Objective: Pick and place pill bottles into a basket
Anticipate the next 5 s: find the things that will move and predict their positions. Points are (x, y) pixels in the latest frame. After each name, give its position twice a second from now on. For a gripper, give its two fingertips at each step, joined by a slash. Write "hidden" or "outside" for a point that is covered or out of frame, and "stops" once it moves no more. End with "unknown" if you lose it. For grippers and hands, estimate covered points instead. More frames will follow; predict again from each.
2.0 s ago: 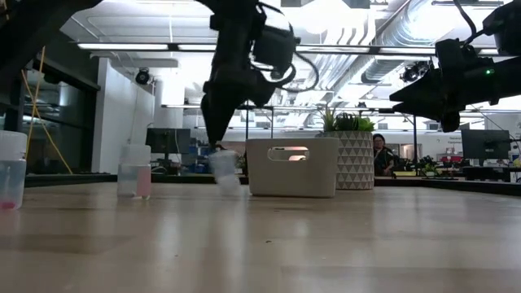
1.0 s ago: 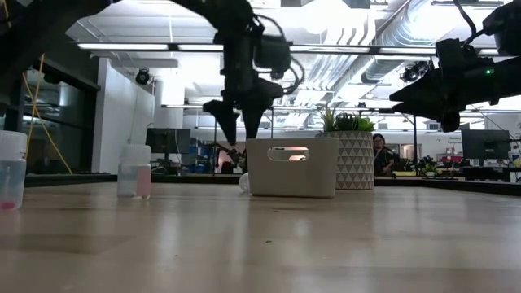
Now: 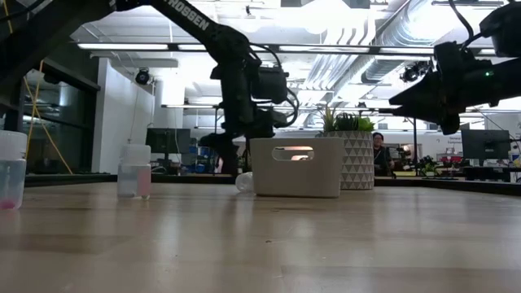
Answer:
translucent pill bottle: (248, 182) (247, 182) (247, 182) (247, 182) (239, 181) (250, 155) hidden hidden hidden hidden hidden
robot's left gripper: (234, 179)/(259, 174) (235, 179)/(259, 175) (242, 179)/(265, 174) (238, 189)/(261, 183) (240, 189)/(255, 187) (237, 172)/(250, 172) (286, 110)/(298, 104) (297, 145)/(310, 140) (290, 157)/(302, 156) (288, 158)/(304, 158) (308, 129)/(325, 120)
robot's right gripper: (391, 104)/(393, 112) (390, 106)/(393, 114) (388, 63)/(389, 72) (388, 63)/(389, 72) (388, 64)/(390, 73) (388, 64)/(390, 73) (389, 67)/(390, 76) (389, 75)/(391, 83) stops

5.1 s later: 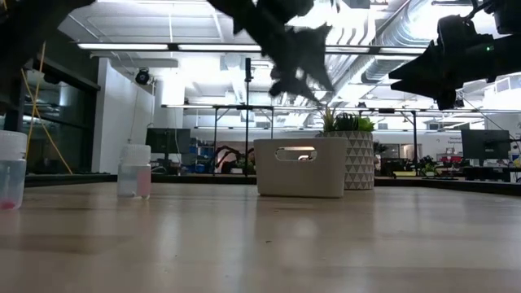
pill bottle with pink label: (134, 172) (134, 172) (134, 172) (134, 172) (134, 172) (134, 172) (134, 172) (134, 172) (138, 171) (212, 106) (255, 101)
robot's left gripper: (321, 106)/(335, 93) outside outside (211, 34)/(213, 31) (198, 59)/(199, 43) (168, 103)/(160, 77) (153, 138)/(139, 116) (148, 164)/(132, 154) (144, 177)/(133, 172) (214, 107)/(218, 99) (252, 98)/(261, 90)
robot's right gripper: (389, 76)/(391, 85) (390, 77)/(391, 86) (394, 80)/(392, 89) (395, 82)/(393, 90) (396, 91)/(395, 99) (396, 94)/(395, 102) (396, 96)/(396, 103) (396, 98)/(396, 105) (398, 102)/(398, 109) (399, 105)/(399, 111) (399, 109)/(400, 114)

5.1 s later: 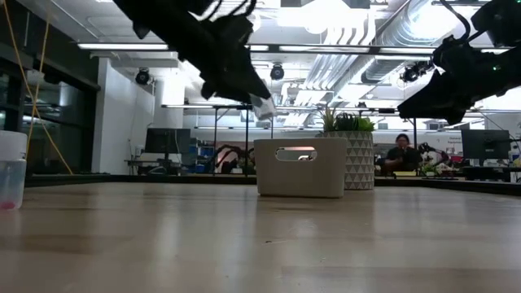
pill bottle with pink label: (261, 103) (281, 140) (283, 157) hidden hidden hidden hidden hidden hidden hidden hidden
robot's left gripper: (261, 103)/(270, 95) (288, 137)/(297, 132) (277, 157)/(286, 152) (272, 161)/(279, 156) (271, 162)/(279, 156) (284, 98)/(292, 86) (186, 93)/(183, 73) (78, 102)/(31, 79) (38, 138)/outside (39, 161)/outside (41, 162)/outside
robot's right gripper: (399, 109)/(400, 114) (400, 111)/(401, 116) (400, 112)/(402, 117) (401, 114)/(402, 119) (401, 114)/(403, 119) (402, 117)/(404, 121) stops

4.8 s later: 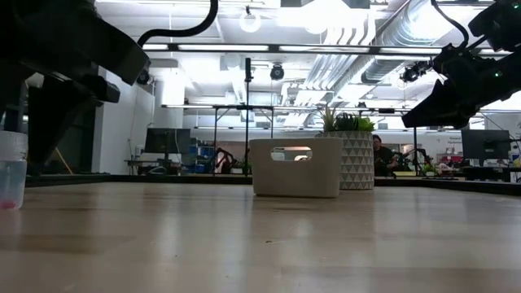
pill bottle with pink pills: (7, 170) (9, 170) (27, 162) (164, 107) (279, 84) (288, 115) (284, 141) (277, 162) (279, 168) (277, 170) (275, 171)
robot's left gripper: (40, 162)/outside (38, 162)/outside (31, 159)/outside (198, 93)/(188, 84) (285, 75)/(285, 70) (289, 109)/(288, 107) (285, 129)/(283, 127) (269, 153)/(263, 153) (271, 156)/(262, 158) (301, 86)/(302, 80) (303, 0)/outside

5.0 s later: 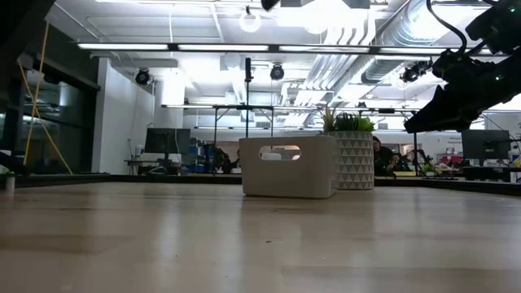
robot's left gripper: (303, 0)/outside (306, 10)/(306, 8) (183, 40)/(183, 38) (146, 46)/(146, 44) (146, 70)/(145, 69) (140, 68)/(140, 66) (138, 75)/(136, 70) stops
robot's right gripper: (406, 125)/(407, 129) (406, 125)/(407, 129) (395, 100)/(395, 105) (395, 69)/(395, 69) (395, 78)/(395, 78) (394, 76)/(394, 76) (390, 87)/(390, 87) stops

